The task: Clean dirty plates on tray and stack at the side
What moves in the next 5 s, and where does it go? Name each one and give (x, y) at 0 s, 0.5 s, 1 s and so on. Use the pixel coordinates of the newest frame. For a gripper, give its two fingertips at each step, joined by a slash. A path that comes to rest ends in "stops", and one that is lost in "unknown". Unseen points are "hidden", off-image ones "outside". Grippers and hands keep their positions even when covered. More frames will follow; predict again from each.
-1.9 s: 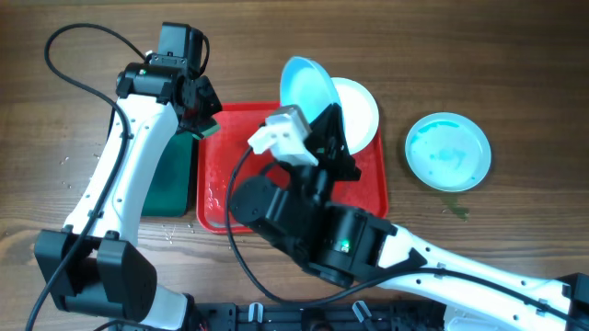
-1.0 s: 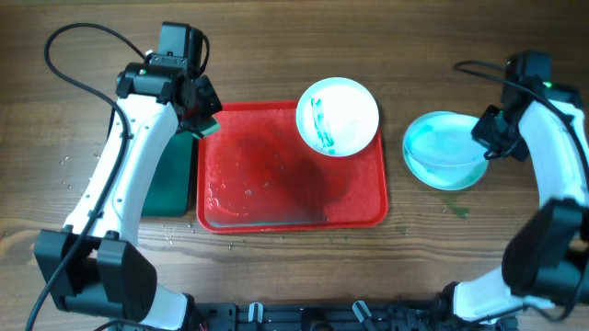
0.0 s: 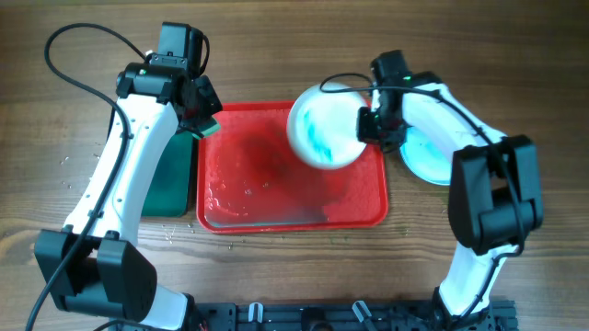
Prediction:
white plate: (329, 126) (308, 163) (301, 165) (269, 143) (268, 142) (267, 142) (266, 142) (265, 145) (260, 154) (261, 154) (256, 155)
green sponge: (204, 126) (204, 126) (204, 126) (243, 144) (250, 149) (256, 142) (261, 136) (280, 145) (250, 154) (266, 165) (254, 166)
robot's left gripper: (199, 111)/(199, 111) (199, 112)/(199, 112) (199, 112)/(199, 112) (241, 134)/(241, 134) (256, 142)/(256, 142) (259, 128)/(259, 128) (258, 124)/(258, 124) (295, 163)/(295, 163) (237, 141)/(237, 141) (276, 139)/(276, 139) (265, 142)/(266, 142)
robot's right gripper: (367, 140)/(369, 140) (326, 126)/(345, 116) (336, 150)/(336, 150) (305, 145)/(306, 145) (305, 146)/(305, 146) stops

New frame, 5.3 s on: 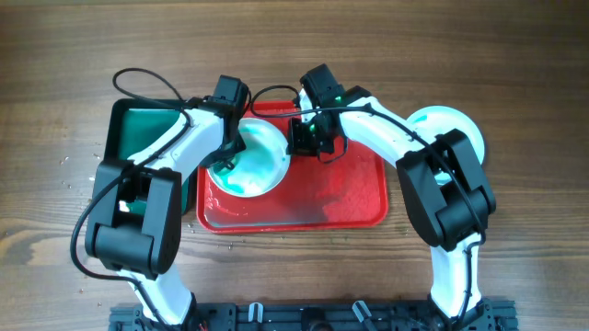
white plate: (249, 157) (260, 157) (255, 147) (251, 140) (292, 140) (333, 140) (322, 132) (312, 132) (370, 114) (430, 126) (442, 144)
green sponge: (225, 160) (271, 182) (231, 164) (224, 137) (212, 136) (201, 134) (201, 134) (201, 134) (201, 134) (201, 134) (162, 147)
robot's left gripper: (216, 156)/(216, 156) (275, 183)/(275, 183) (222, 163)/(222, 163) (218, 127)/(219, 126) (190, 118)/(190, 118) (192, 121)/(192, 121) (192, 121)/(192, 121) (192, 121)/(192, 121) (192, 121)/(192, 121) (192, 121)/(192, 121) (153, 145)/(153, 145)
robot's right gripper: (291, 151)/(291, 151) (297, 149)/(298, 149) (294, 150)/(294, 150) (290, 144)/(303, 146) (294, 154)/(295, 154) (359, 123)/(359, 123) (343, 108)/(343, 107) (339, 117)/(339, 117) (385, 105)/(386, 105) (484, 158)/(486, 159) (417, 116)/(445, 128)

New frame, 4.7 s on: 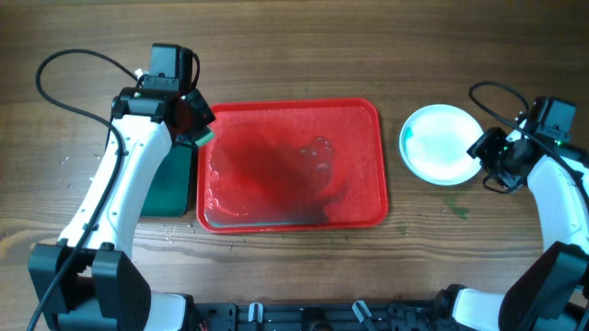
green sponge: (201, 134) (136, 156) (155, 177) (150, 172) stops
robot's left gripper: (192, 121)/(192, 121) (126, 144)/(126, 144) (137, 177)/(162, 156) (65, 112)/(109, 74) (66, 113)/(109, 74) (66, 113)/(110, 75) (66, 113)/(110, 75) (64, 115)/(108, 77) (63, 156)/(108, 124) (117, 177)/(161, 162) (130, 183)/(174, 170)
robot's right gripper: (470, 147)/(489, 164) (377, 121)/(408, 126) (379, 122)/(411, 126) (419, 76)/(478, 74) (480, 154)/(554, 145) (407, 162)/(462, 140) (394, 182)/(442, 163) stops

